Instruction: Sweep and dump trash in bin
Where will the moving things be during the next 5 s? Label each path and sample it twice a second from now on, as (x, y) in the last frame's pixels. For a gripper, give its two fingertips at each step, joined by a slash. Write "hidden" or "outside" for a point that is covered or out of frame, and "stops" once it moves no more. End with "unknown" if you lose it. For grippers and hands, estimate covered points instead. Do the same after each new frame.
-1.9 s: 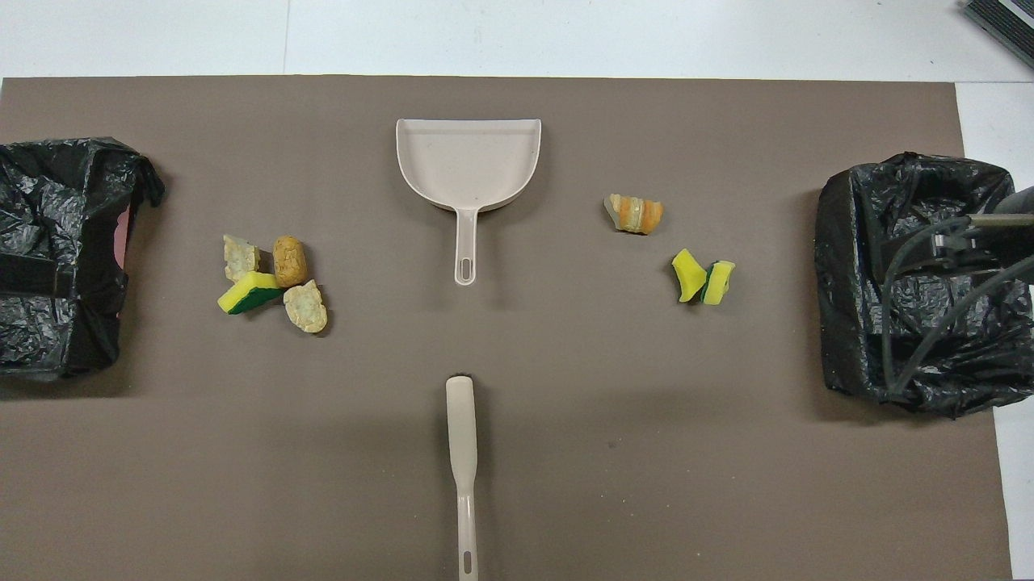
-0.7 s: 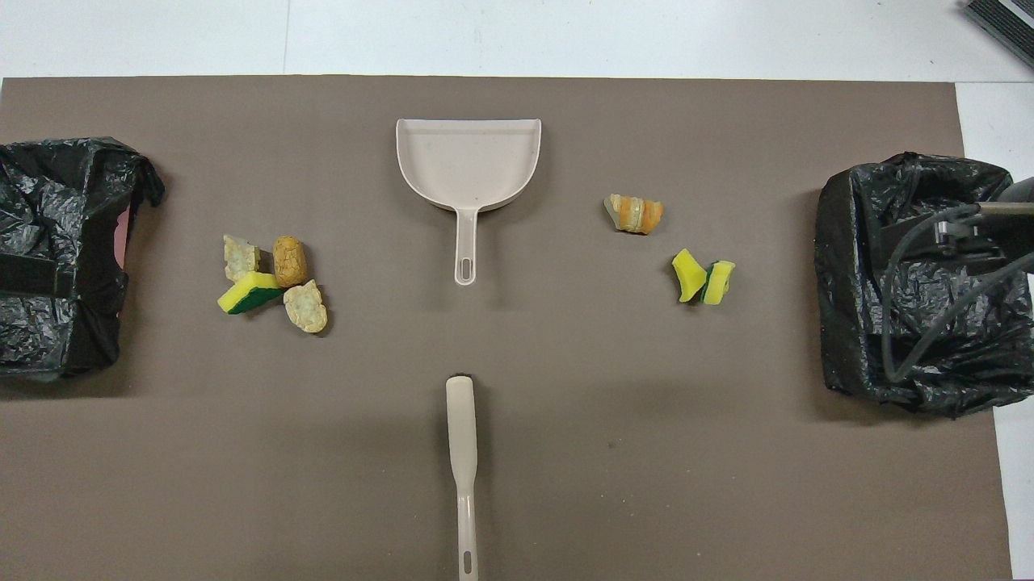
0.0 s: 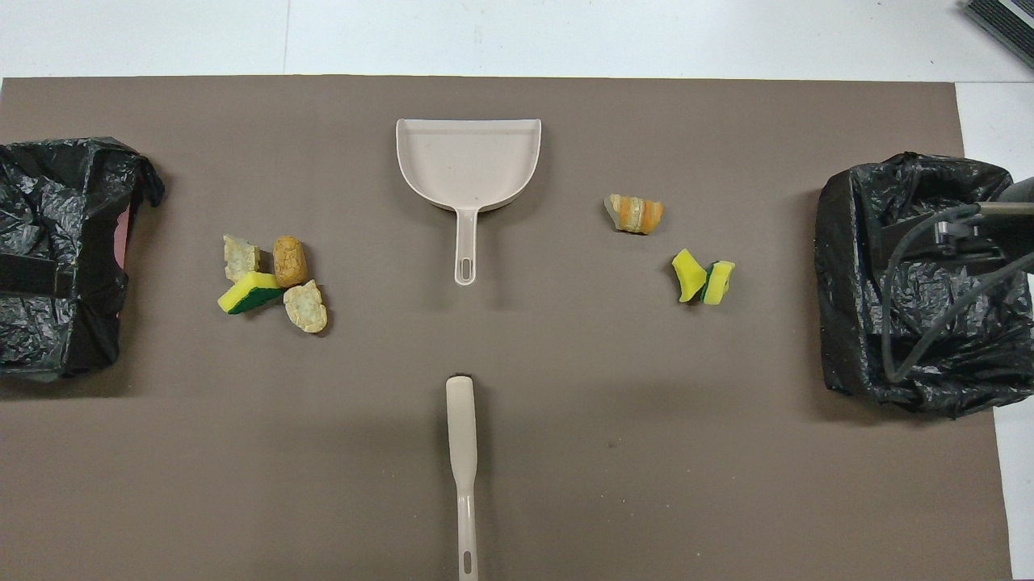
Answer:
beige dustpan: (469, 181) (469, 181) (469, 181) (469, 181) (469, 181) (469, 181) (469, 181) (469, 180) (475, 175) (506, 154) (546, 154)
robot's left gripper: (56, 285)/outside (56, 285)/outside (56, 285)/outside (67, 286)/outside (87, 329)/outside (88, 340)/outside (102, 345)/(8, 348) (105, 347)/(12, 350) (108, 348)/(15, 351) (143, 358)/(54, 357) (314, 424)/(235, 415)
robot's right gripper: (965, 263)/(878, 258) (973, 274)/(885, 268) (986, 281)/(898, 273) (877, 276)/(795, 276) (748, 239)/(676, 240) (610, 229)/(546, 228) (513, 241)/(452, 239) (499, 241)/(450, 244) (484, 246)/(462, 248) (508, 218)/(486, 220) (611, 225)/(589, 236)

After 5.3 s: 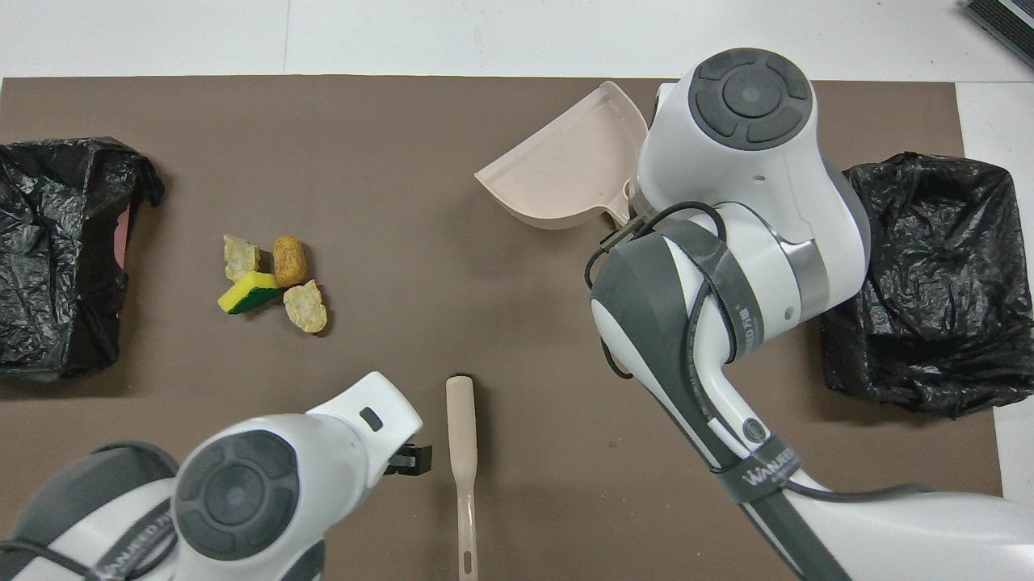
beige dustpan: (578, 171) (568, 233) (592, 270) (586, 279) (586, 283) (586, 284) (585, 284) (586, 289) (585, 305) (575, 308) (576, 311)
beige hand brush: (464, 478) (464, 478) (464, 478) (465, 477) (458, 472) (448, 470) stops
robot's left gripper: (408, 451)/(335, 448) (499, 508)/(435, 505) (506, 537)/(444, 534) (482, 535)/(464, 534) (455, 523)/(449, 523) (446, 530)/(440, 530) (453, 530)/(429, 530) (478, 523)/(416, 522) (455, 517)/(438, 517) (447, 512)/(439, 513) (470, 510)/(414, 510)
robot's right gripper: (652, 227)/(633, 242) (660, 253)/(650, 274) (683, 250)/(682, 273) (674, 251)/(676, 273) (675, 254)/(677, 276) (674, 254)/(676, 277) (674, 254)/(675, 277) (675, 258)/(677, 281) (671, 278)/(673, 300) (660, 284)/(662, 306) (660, 288)/(662, 310)

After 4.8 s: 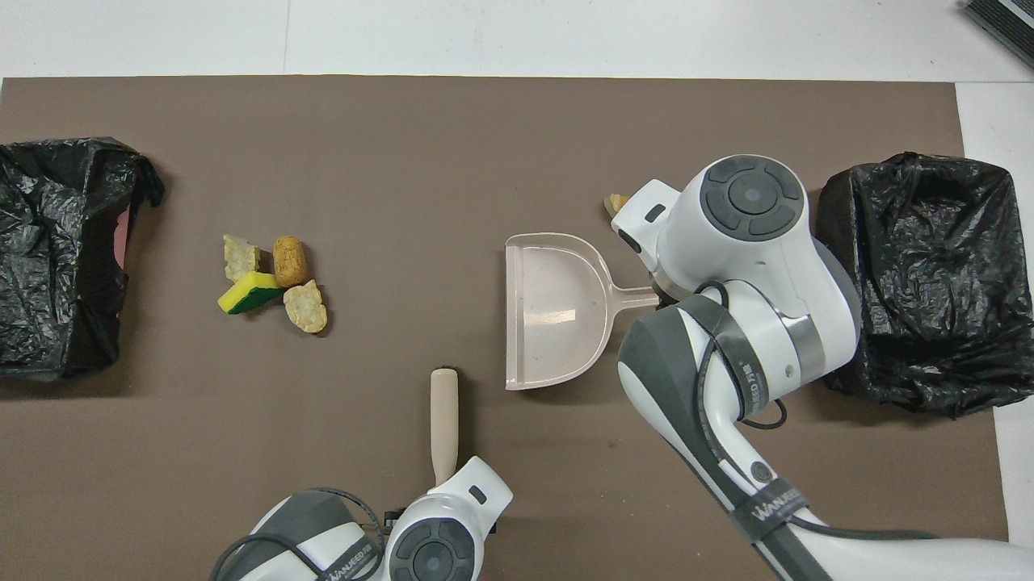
beige dustpan: (575, 308) (577, 315) (576, 313) (572, 311) (549, 305) (538, 306) (536, 309) (535, 310) (517, 311) stops
beige hand brush: (443, 471) (444, 473) (441, 470) (401, 446) (235, 353) (173, 302) (217, 317) (302, 346) (407, 369) (432, 367) (327, 305)
yellow and green sponge piece: (249, 292) (249, 292) (249, 292) (249, 292) (249, 292) (249, 292) (273, 299) (350, 322) (449, 329) (496, 318) (490, 315)
golden brown nugget: (289, 260) (289, 260) (289, 260) (289, 260) (289, 260) (289, 260) (305, 259) (357, 257) (409, 247) stops
pale angular bread piece: (241, 258) (241, 258) (241, 258) (241, 258) (241, 258) (241, 258) (265, 265) (342, 288) (438, 299) (468, 299) (463, 299)
pale rounded bread piece: (305, 307) (305, 307) (305, 307) (305, 307) (305, 307) (305, 307) (325, 313) (386, 335) (443, 364) (477, 360) (477, 360)
robot's left gripper: (460, 512)/(426, 513) (474, 503)/(412, 503) (452, 501)/(435, 501) (424, 475)/(406, 475) (243, 379)/(223, 381) (176, 331)/(158, 330) (210, 358)/(194, 357) (315, 379)/(300, 380) (423, 401)/(408, 402) (446, 399)/(430, 401) (317, 346)/(299, 346)
robot's right gripper: (660, 285)/(662, 307) (658, 290)/(659, 312) (658, 291)/(659, 312) (657, 290)/(658, 311) (634, 289)/(634, 310) (619, 288)/(619, 309) (617, 291)/(618, 312) (615, 292)/(615, 313) (599, 297)/(599, 318) stops

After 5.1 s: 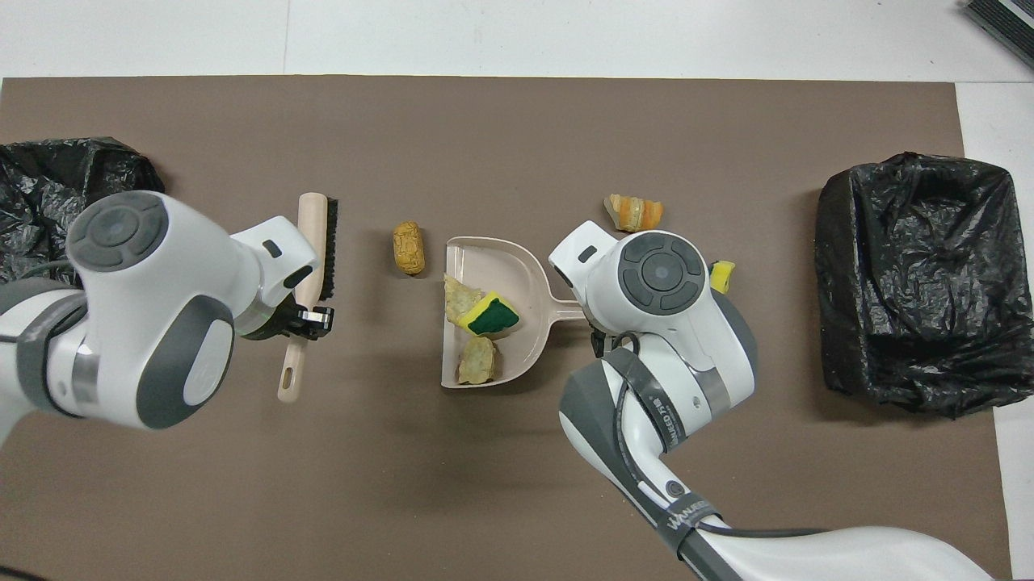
beige dustpan: (512, 311) (512, 311) (512, 311) (512, 311) (559, 294) (626, 269) (729, 260) (855, 263) (970, 267) (1014, 268) (1027, 277)
beige hand brush: (309, 294) (359, 280) (411, 336) (413, 337) (417, 381) (437, 457) (456, 489) (462, 493) stops
yellow and green sponge piece: (489, 315) (490, 315) (500, 322) (512, 333) (564, 314) (636, 286) (735, 273) (863, 275) (975, 280) (1002, 281) (983, 290)
golden brown nugget: (409, 247) (415, 251) (471, 289) (494, 283) (542, 264) (604, 239) (697, 227) (821, 227) (930, 229) (957, 229) (942, 234)
pale angular bread piece: (462, 299) (464, 299) (486, 305) (508, 309) (558, 289) (624, 260) (718, 250) (842, 254) (953, 258) (981, 258) (955, 263)
pale rounded bread piece: (477, 360) (477, 360) (477, 360) (478, 358) (526, 342) (594, 320) (695, 313) (823, 318) (930, 321) (962, 316) (953, 315)
robot's left gripper: (313, 331)/(295, 330) (356, 311)/(341, 307) (411, 371)/(396, 366) (426, 376)/(410, 373) (358, 390)/(339, 392) (429, 500)/(410, 501) (472, 521)/(455, 523) (478, 519)/(455, 522) (493, 515)/(434, 523) (418, 394)/(357, 413) (290, 358)/(225, 371)
robot's right gripper: (595, 298)/(595, 319) (595, 298)/(594, 319) (595, 299)/(594, 319) (595, 299)/(595, 319) (620, 281)/(619, 302) (712, 246)/(714, 268) (828, 230)/(832, 252) (960, 236)/(965, 259) outside outside outside

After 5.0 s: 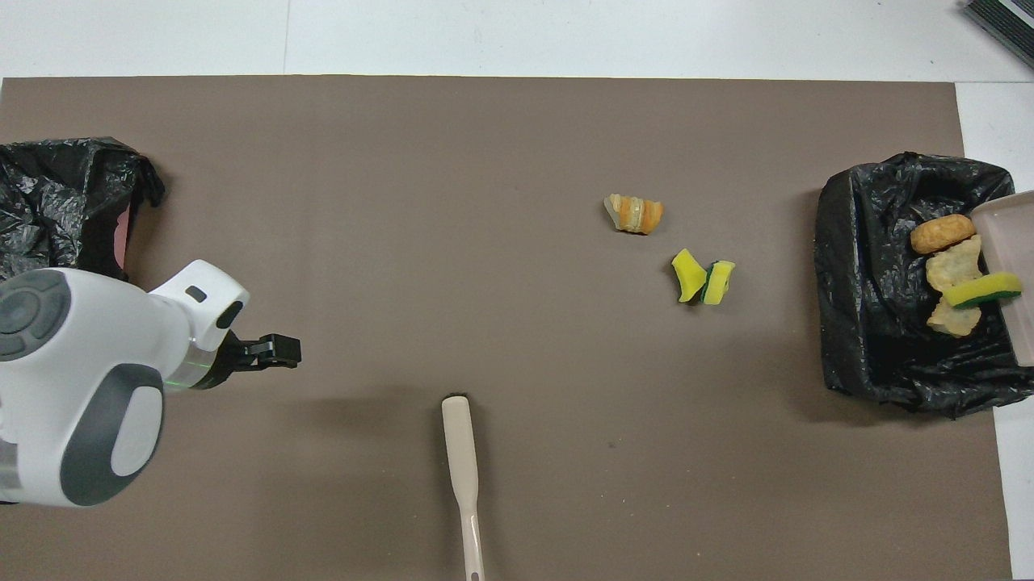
beige dustpan: (1028, 278) (1028, 227) (978, 218) (901, 224) (772, 217) (644, 172) (552, 185) (490, 206) (479, 210) stops
yellow and green sponge piece: (982, 290) (995, 305) stops
robot's left gripper: (288, 358)/(223, 371) (183, 337)/(105, 346) (107, 306)/(14, 317) (100, 282)/(5, 292) (102, 284)/(7, 294) (96, 295)/outside (93, 299)/outside (92, 300)/outside (92, 301)/outside (98, 271)/(1, 282) (224, 207)/(142, 218)
robot's right gripper: outside outside outside (1032, 194)/outside (873, 226)/(868, 249) (720, 224)/(704, 240) (598, 252)/(578, 261) (503, 286)/(483, 288) (510, 278)/(468, 280) (575, 230)/(508, 232) (737, 175)/(665, 193)

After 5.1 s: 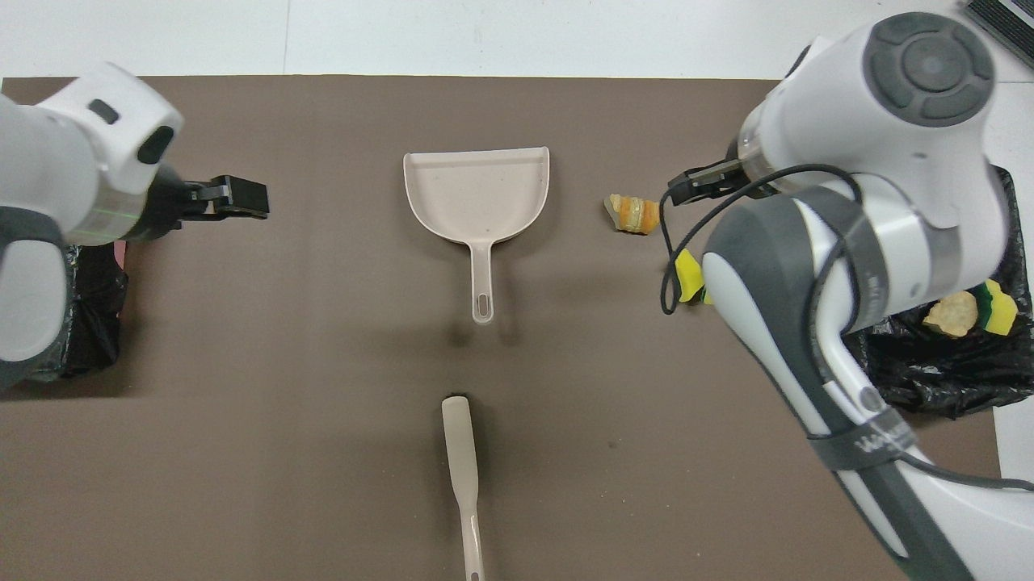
beige dustpan: (478, 211) (478, 211) (478, 211) (478, 211) (478, 211) (473, 206) (443, 181) (364, 185) (306, 218) (298, 265) (291, 284)
robot's left gripper: (262, 208)/(182, 218) (433, 228)/(366, 242) (486, 255)/(426, 266) (517, 290)/(459, 295) (504, 284)/(454, 288) (489, 282)/(469, 284) (432, 259)/(412, 255) (296, 247)/(277, 235) (213, 267)/(203, 248) (195, 301)/(191, 280) (189, 314)/(186, 294)
robot's right gripper: (763, 174)/(690, 193) (918, 200)/(832, 219) (983, 237)/(897, 242) (963, 256)/(879, 259) (887, 275)/(807, 280) (840, 277)/(763, 281) (804, 291)/(729, 298) (685, 321)/(618, 330) (576, 371)/(511, 373) (499, 455)/(435, 463) (505, 509)/(444, 521)

